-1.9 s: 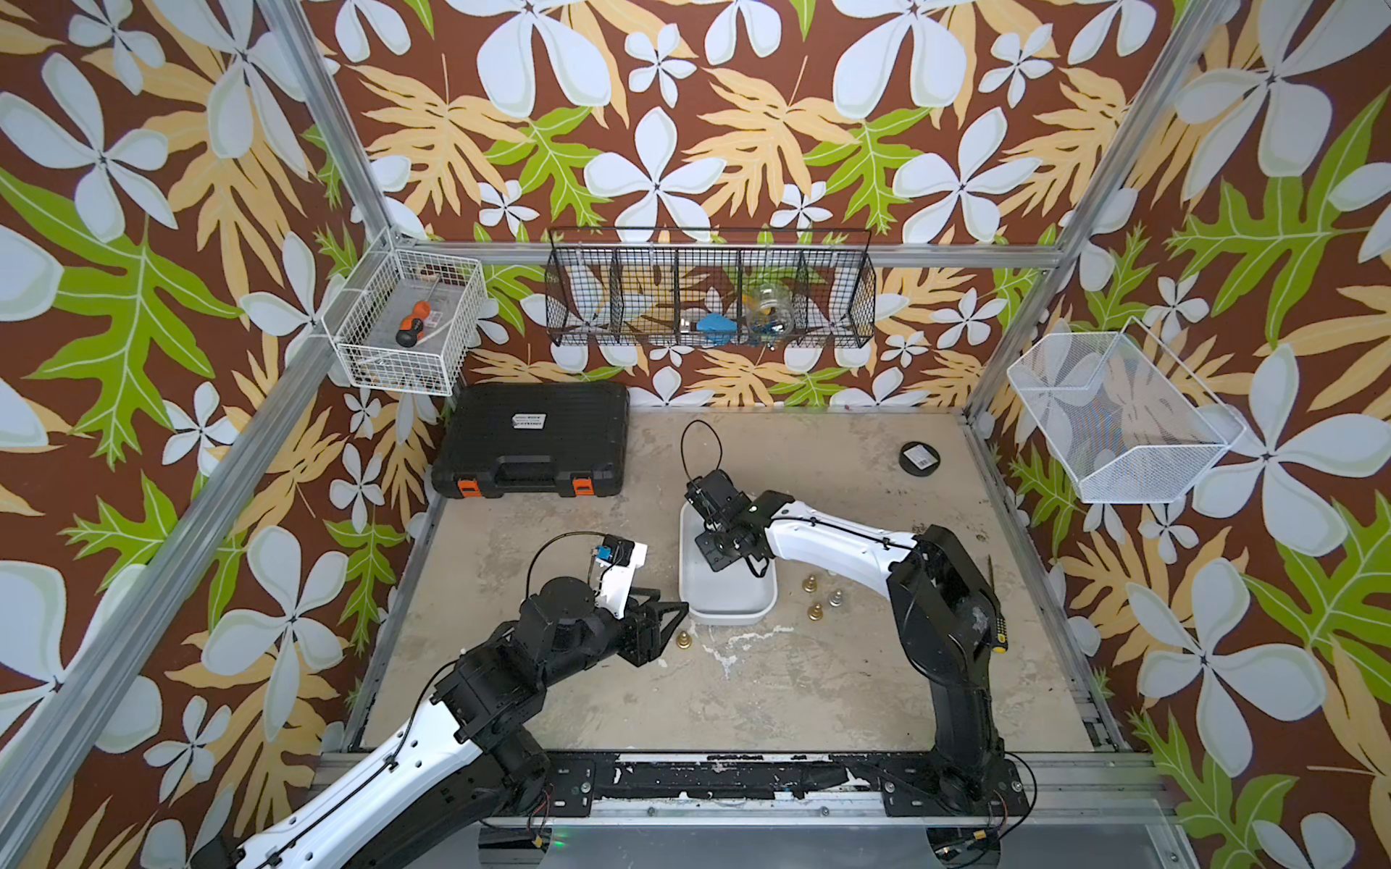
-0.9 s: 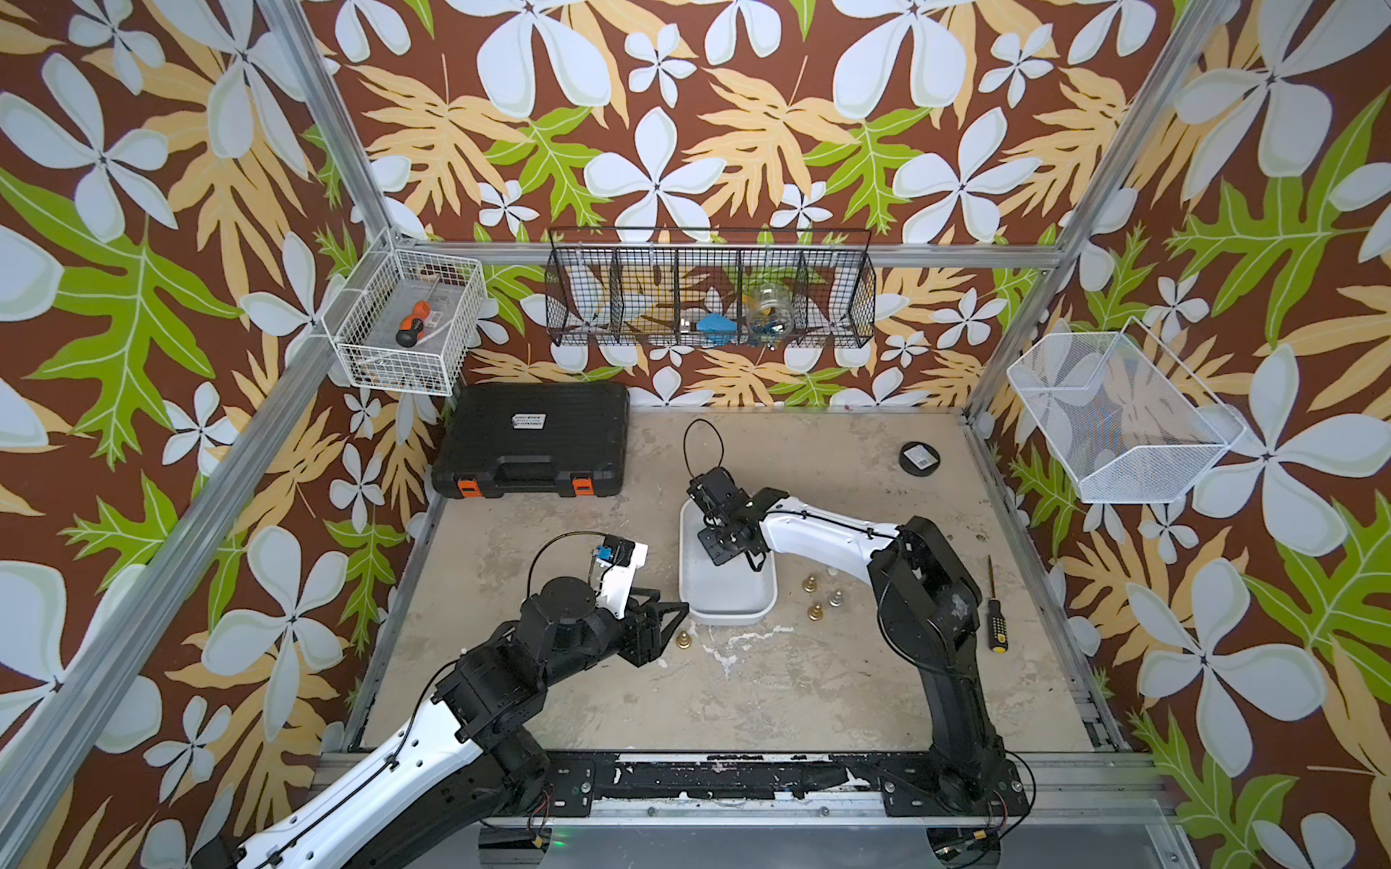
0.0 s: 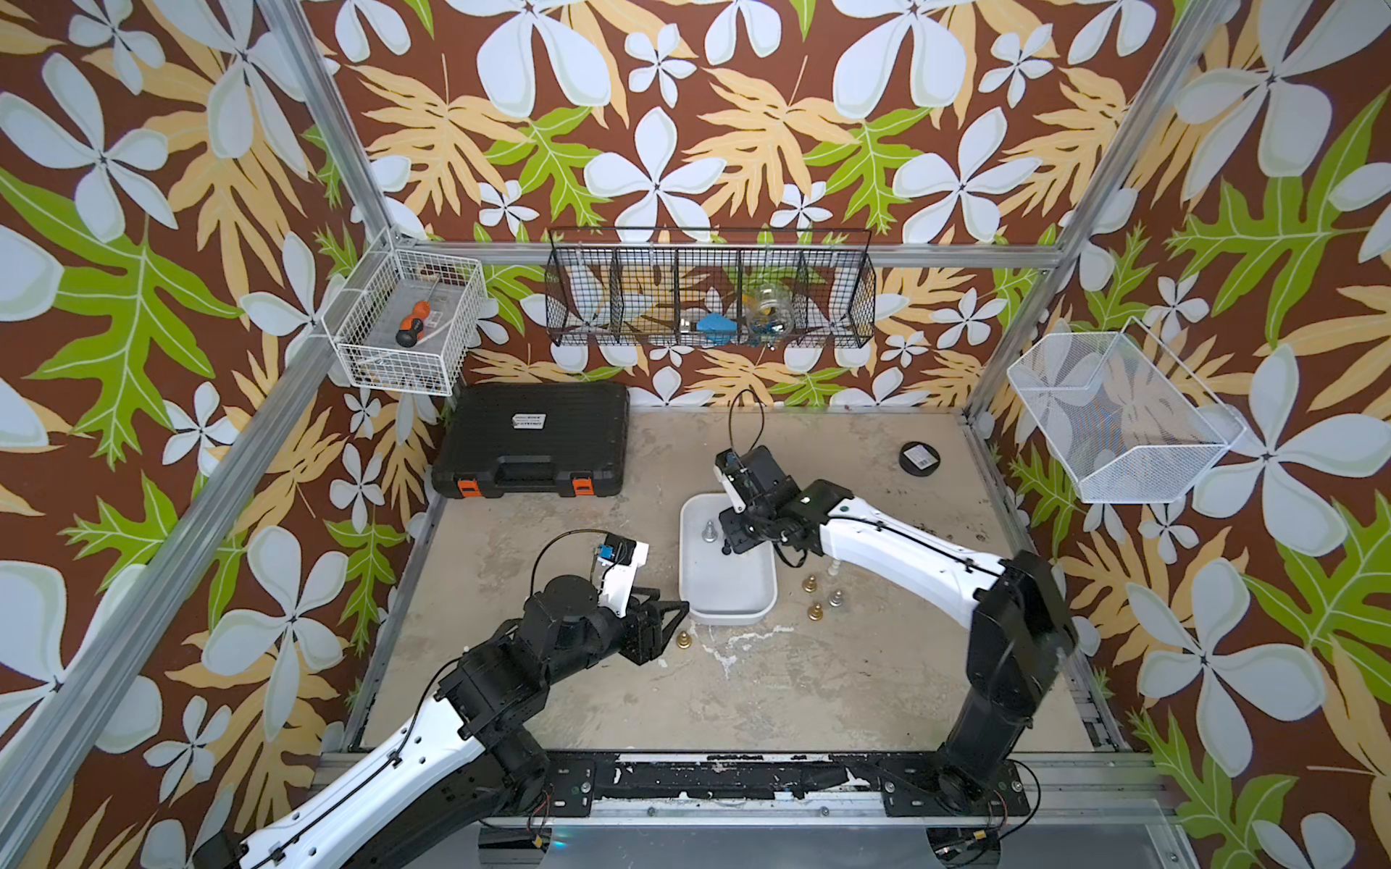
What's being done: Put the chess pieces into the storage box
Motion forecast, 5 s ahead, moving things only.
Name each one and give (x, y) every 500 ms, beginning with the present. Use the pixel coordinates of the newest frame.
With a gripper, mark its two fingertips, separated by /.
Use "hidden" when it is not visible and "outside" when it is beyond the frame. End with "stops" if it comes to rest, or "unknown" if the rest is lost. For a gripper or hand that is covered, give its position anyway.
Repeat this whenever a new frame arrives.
robot's left gripper: (661, 594)/(688, 607) (717, 606)/(744, 630) (711, 609)/(738, 634) (711, 609)/(738, 635) (711, 609)/(737, 635) (710, 609)/(737, 635) (690, 586)/(719, 608) (615, 564)/(644, 564) stops
robot's right gripper: (727, 527)/(745, 517) (840, 584)/(862, 582) (833, 596)/(853, 594) (830, 595)/(843, 594) (831, 595)/(843, 593) (833, 592)/(841, 591) (827, 570)/(834, 569) (718, 543)/(724, 540) (695, 551)/(700, 548) stops

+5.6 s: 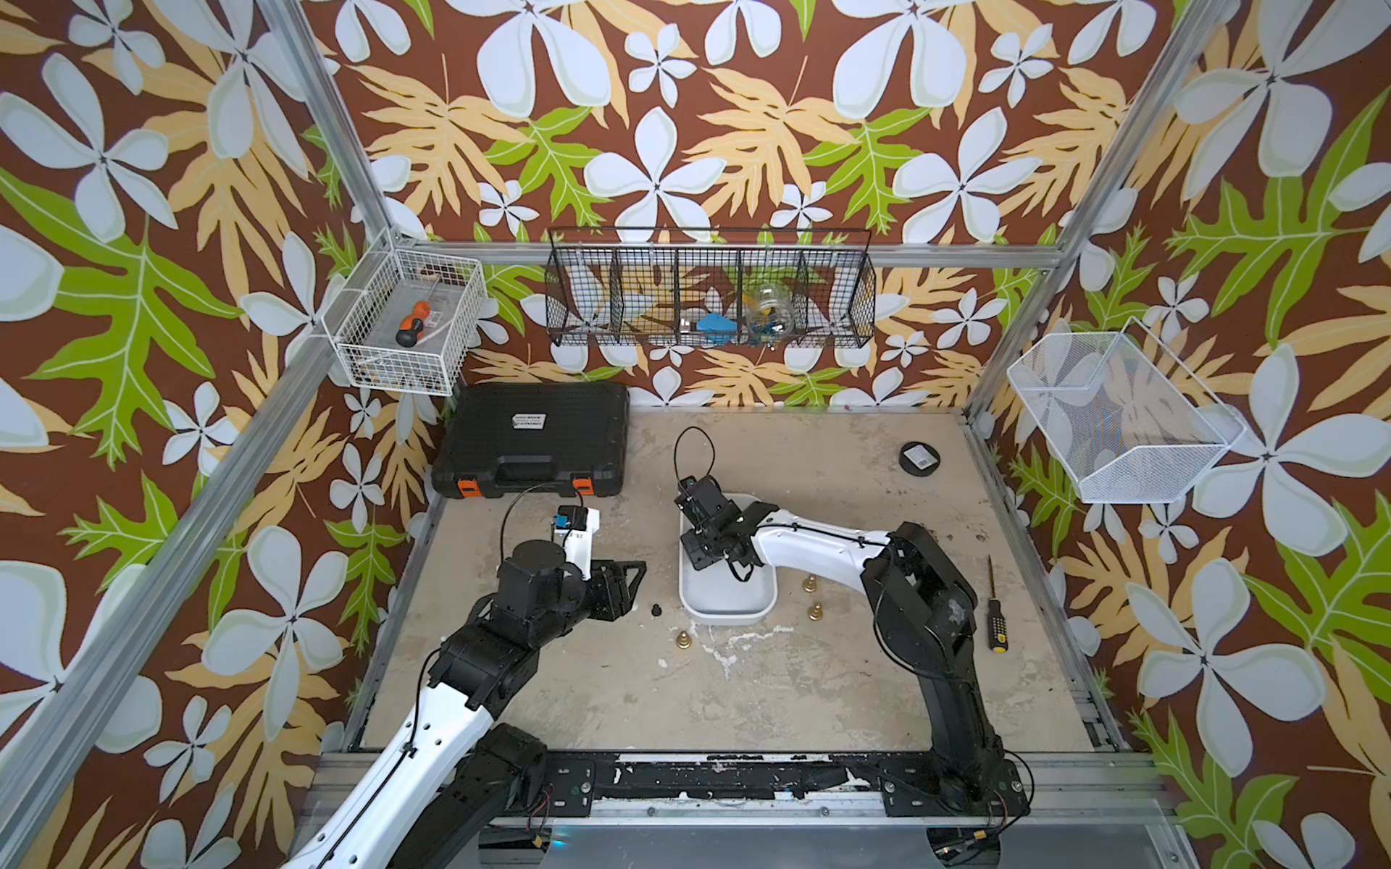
robot's left gripper: (615, 564)/(645, 566) (612, 562)/(636, 561) (614, 587)/(637, 584) (621, 598)/(642, 596) (624, 597)/(641, 596) (627, 598)/(637, 598) (627, 585)/(633, 585) (695, 543)/(701, 544) (734, 565)/(740, 567) stops
robot's right gripper: (698, 543)/(708, 539) (696, 528)/(712, 520) (751, 626)/(765, 609) (743, 639)/(754, 616) (742, 639)/(753, 615) (740, 637)/(751, 614) (749, 630)/(762, 607) (816, 591)/(841, 578) stops

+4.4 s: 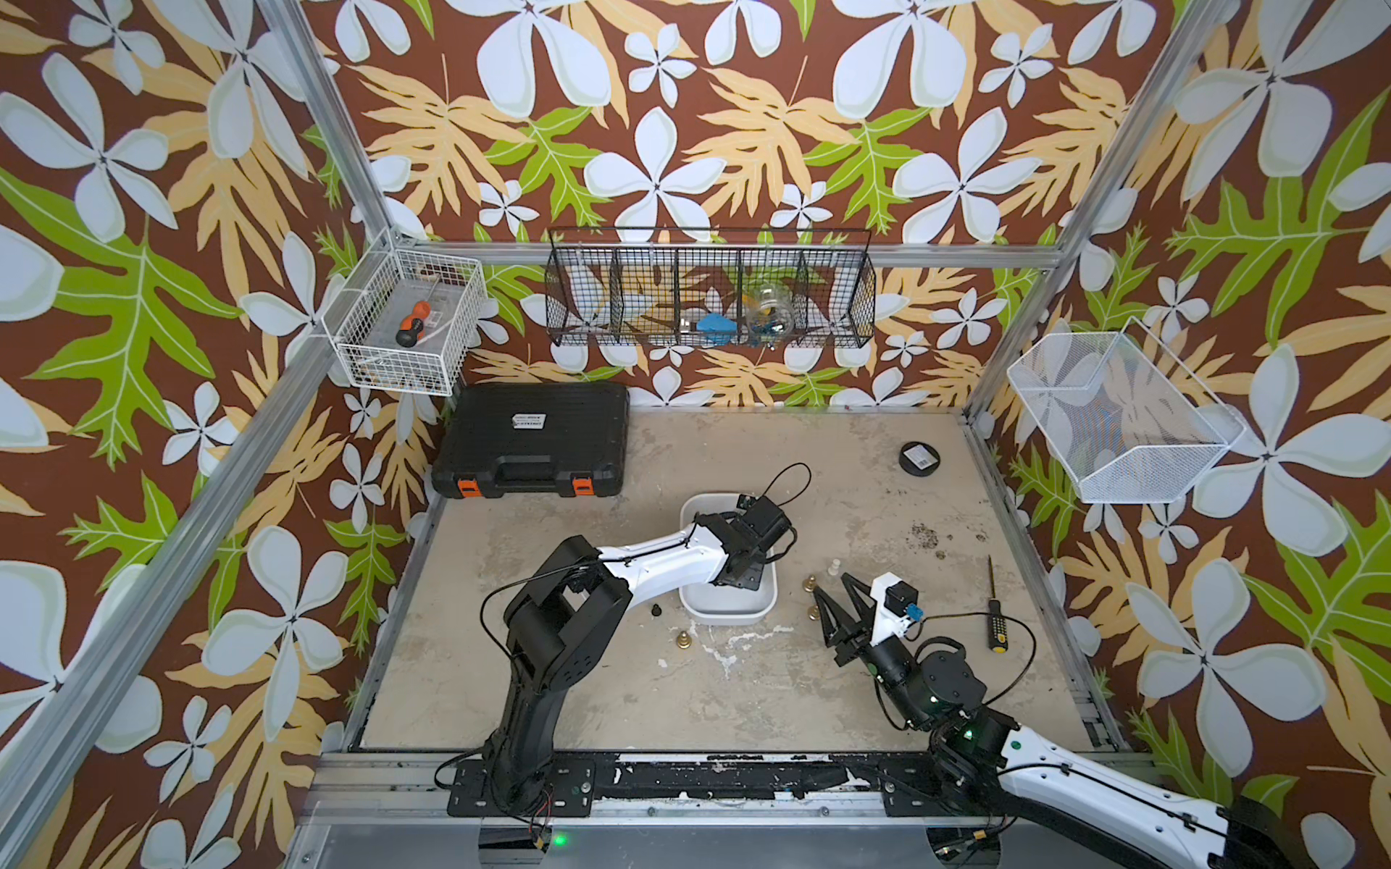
robot's left gripper: (730, 567)/(735, 568) (733, 560)/(738, 562) (736, 559)/(741, 560) (737, 559)/(743, 560) (733, 550)/(751, 554) (697, 547)/(720, 549) (636, 600)/(659, 598) (644, 602)/(665, 602) (646, 603)/(660, 603) (649, 603)/(657, 604) (650, 589)/(656, 589)
robot's right gripper: (814, 590)/(840, 577) (814, 590)/(839, 577) (812, 591)/(838, 578) (812, 591)/(838, 578) (812, 591)/(838, 578) (795, 601)/(819, 584) (764, 622)/(782, 597) (762, 623)/(780, 598) (751, 629)/(767, 602) stops

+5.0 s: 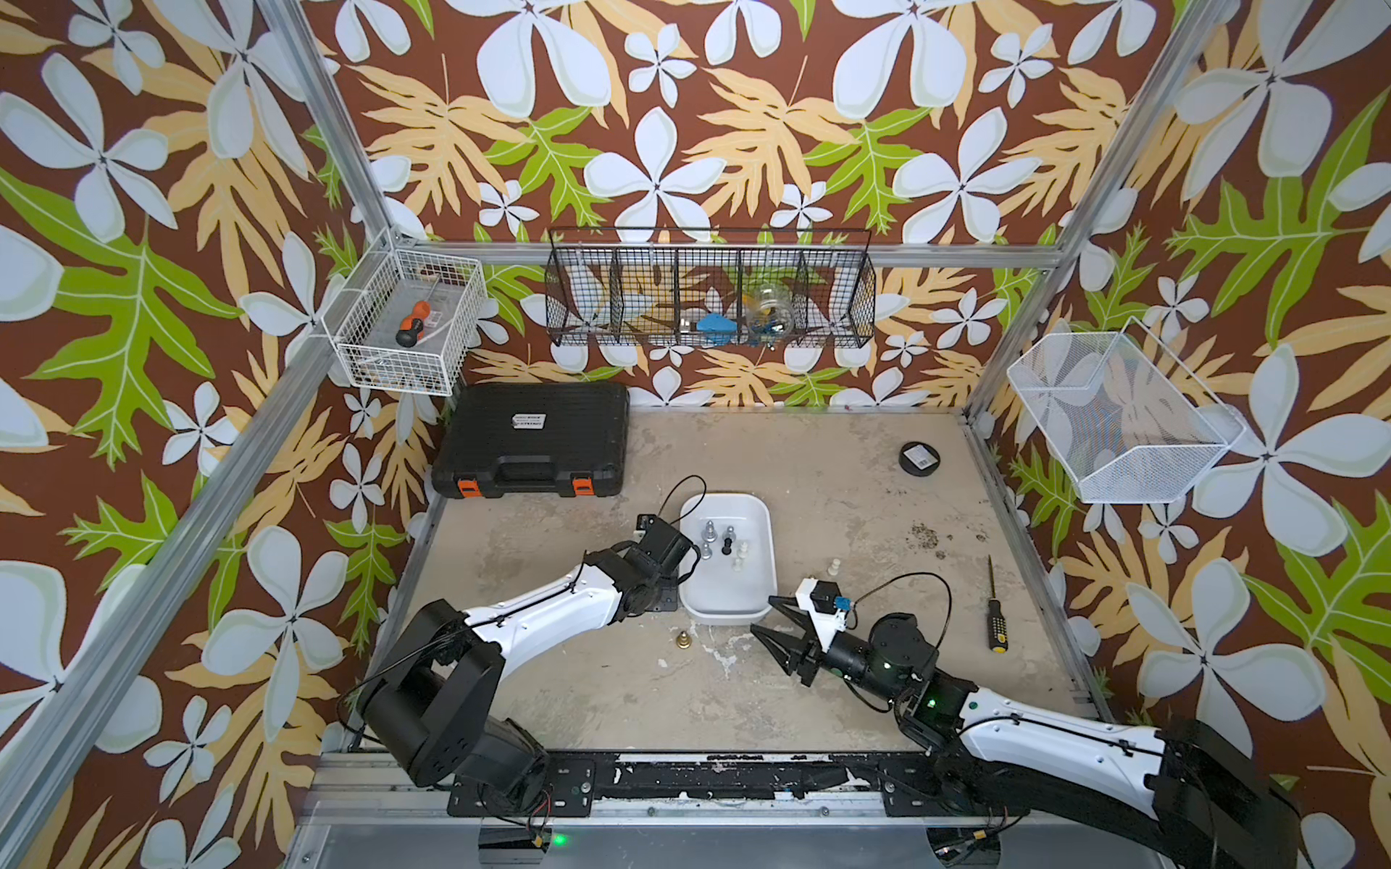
robot's left gripper: (650, 589)/(656, 589) (704, 544)/(710, 545) (721, 565)/(727, 567) (723, 568)/(729, 569) (725, 560)/(730, 561) (724, 558)/(729, 560) (722, 559)/(731, 561) (720, 550)/(734, 552) (679, 544)/(713, 549) (665, 584)/(696, 600) (673, 589)/(702, 608)
robot's right gripper: (752, 628)/(768, 601) (788, 606)/(811, 585) (789, 603)/(813, 583) (790, 602)/(813, 582) (790, 602)/(813, 582) (789, 603)/(812, 583) (789, 603)/(812, 584) (788, 603)/(811, 584) (806, 516)/(837, 513) (827, 539)/(858, 539) (823, 559)/(848, 558)

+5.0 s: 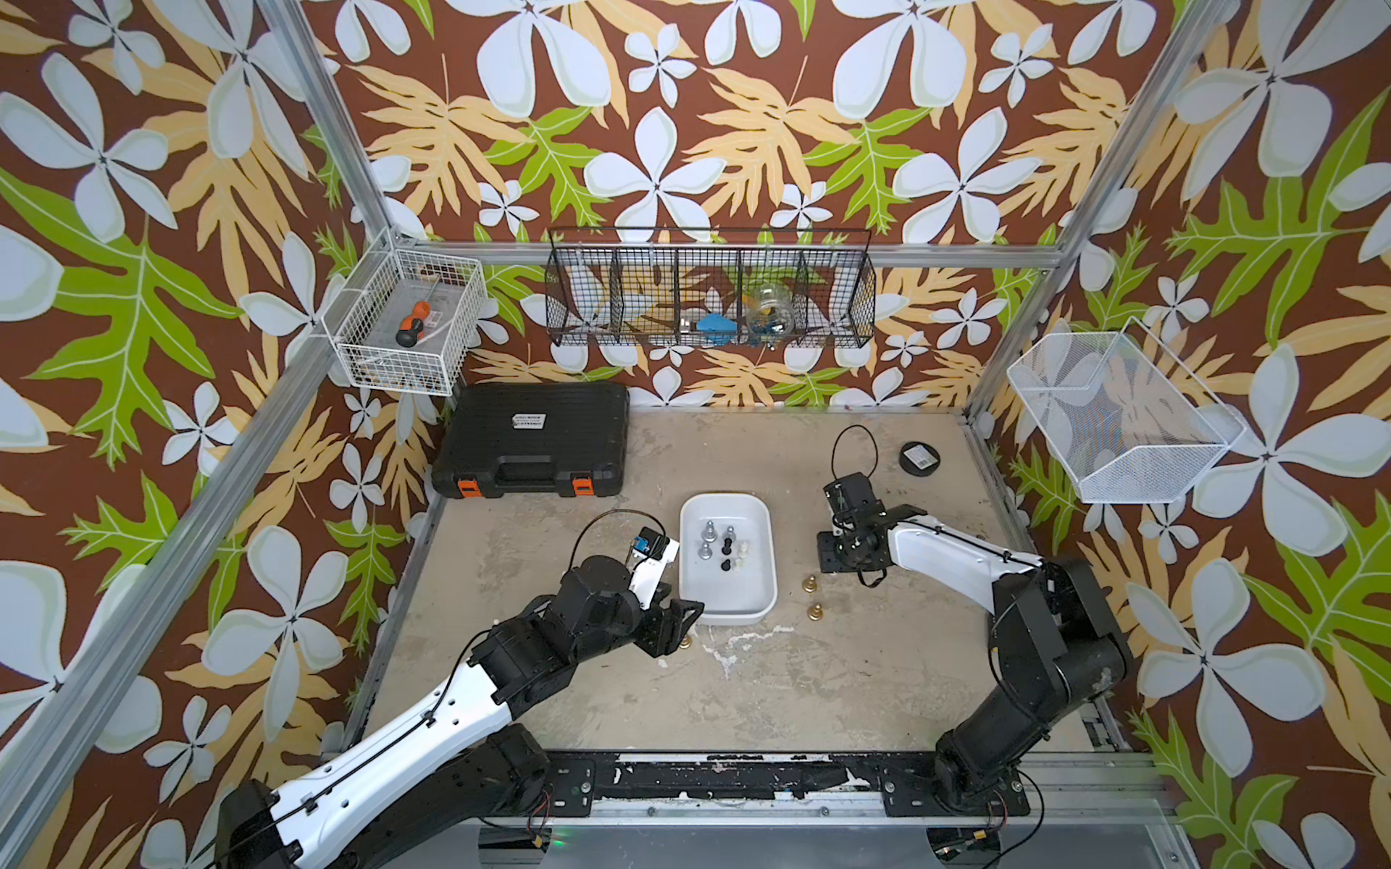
robot's left gripper: (673, 589)/(702, 608) (676, 591)/(706, 609) (676, 591)/(706, 609) (669, 587)/(699, 604) (661, 581)/(693, 597) (660, 581)/(692, 597) (660, 582)/(693, 597) (661, 582)/(693, 598) (661, 583)/(693, 598) (659, 581)/(692, 596) (645, 574)/(679, 575)
robot's right gripper: (823, 559)/(848, 558) (825, 561)/(842, 560) (830, 558)/(836, 558) (826, 544)/(832, 544) (732, 545)/(737, 543) (702, 567)/(707, 565) (700, 564)/(705, 562) (702, 563)/(707, 561) (700, 564)/(709, 560) (698, 545)/(715, 538) (794, 517)/(819, 514)

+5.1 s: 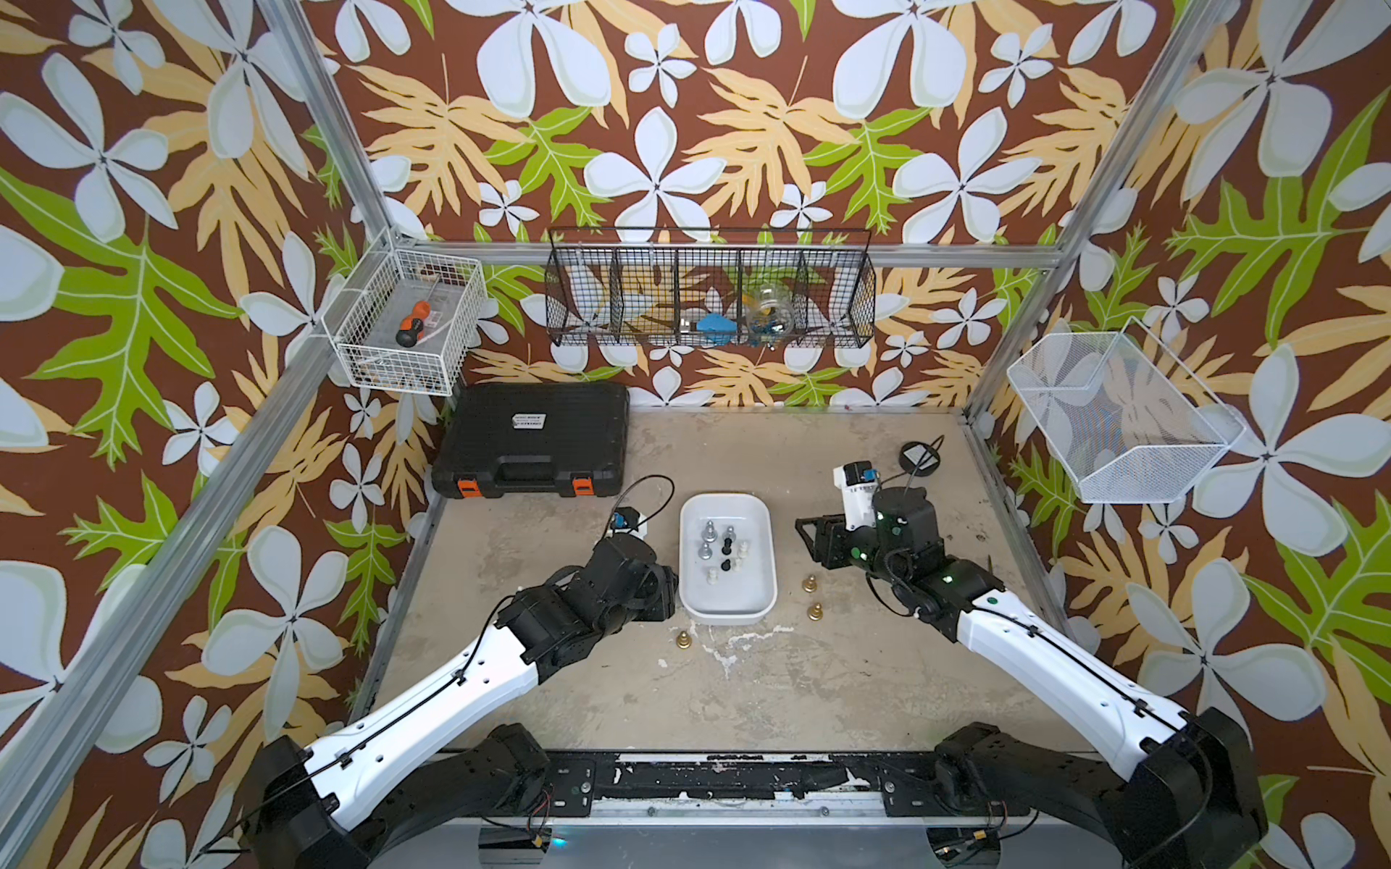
robot's left gripper: (643, 580)/(677, 580) (649, 609)/(677, 606) (672, 606)/(697, 604) (685, 618)/(709, 619) (672, 625)/(696, 626) (668, 630)/(691, 630) (673, 631)/(692, 633) (679, 634)/(690, 635) (678, 635)/(684, 636) (690, 564)/(697, 564) (727, 572)/(733, 573)
robot's right gripper: (796, 524)/(821, 521) (798, 558)/(822, 555) (812, 562)/(834, 564) (814, 573)/(834, 573) (815, 571)/(835, 571) (815, 569)/(835, 568) stops

